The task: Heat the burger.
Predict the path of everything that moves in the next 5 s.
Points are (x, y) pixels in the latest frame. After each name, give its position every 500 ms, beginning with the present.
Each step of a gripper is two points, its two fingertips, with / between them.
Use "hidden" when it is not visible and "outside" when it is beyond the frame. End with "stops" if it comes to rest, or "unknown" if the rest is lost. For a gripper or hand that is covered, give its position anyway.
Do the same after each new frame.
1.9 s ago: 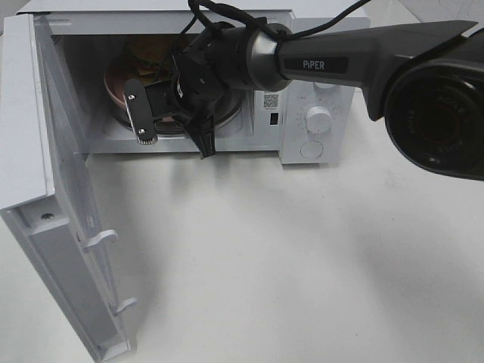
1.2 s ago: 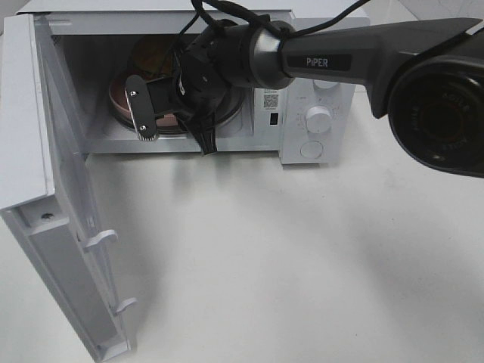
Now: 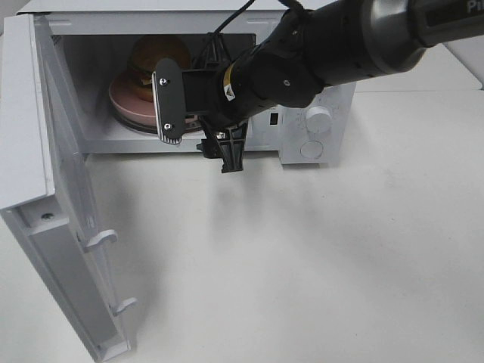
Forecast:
right gripper: (199, 100)/(203, 147) (219, 107)/(221, 156) (256, 117)/(247, 167) (318, 132)/(290, 180) (382, 144)/(356, 190) (446, 156)/(422, 200) (482, 163)/(461, 206) outside outside outside outside

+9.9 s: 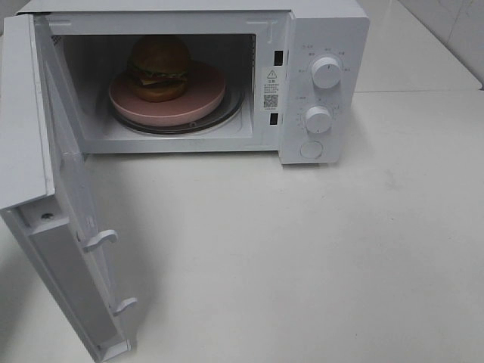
white microwave door: (57, 178) (57, 178) (109, 152) (148, 121) (160, 99) (160, 101) (160, 95) stops
left gripper: outside outside outside (85, 100)/(90, 105) (128, 89)/(133, 94) (175, 71)/(181, 76) (222, 64)/(228, 69) (254, 54)/(259, 58) (257, 78)/(263, 83) (252, 106)/(258, 111) (203, 134)/(210, 140)

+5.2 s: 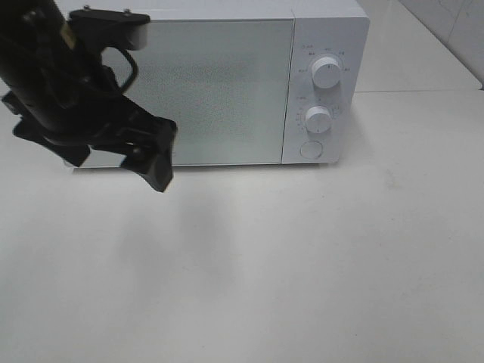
left gripper: (167, 125)/(174, 131) (23, 69)/(30, 74) outside outside outside outside outside outside outside outside outside

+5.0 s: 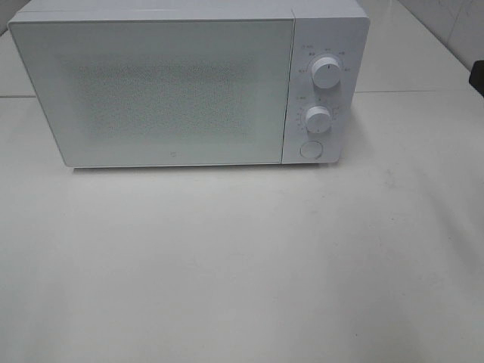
right gripper: (474, 67)/(482, 70) (450, 81)/(482, 83) (412, 103)/(462, 106) (366, 129)/(422, 132) (330, 139)/(387, 141) (307, 128)/(362, 127) (295, 116)/(349, 115) (291, 111)/(344, 109) (290, 113)/(341, 112) (297, 116)/(335, 115) (302, 117)/(331, 118)

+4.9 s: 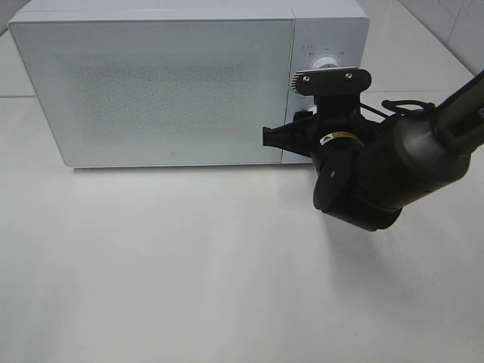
right gripper: (302, 118)/(331, 117) (304, 115)/(332, 121) (309, 109)/(328, 128) (316, 107)/(320, 131) (322, 107)/(313, 132) (323, 107)/(312, 132) (322, 107)/(313, 132) (323, 100)/(311, 141) (325, 98)/(319, 151) (295, 110)/(325, 155) (297, 135)/(344, 155)

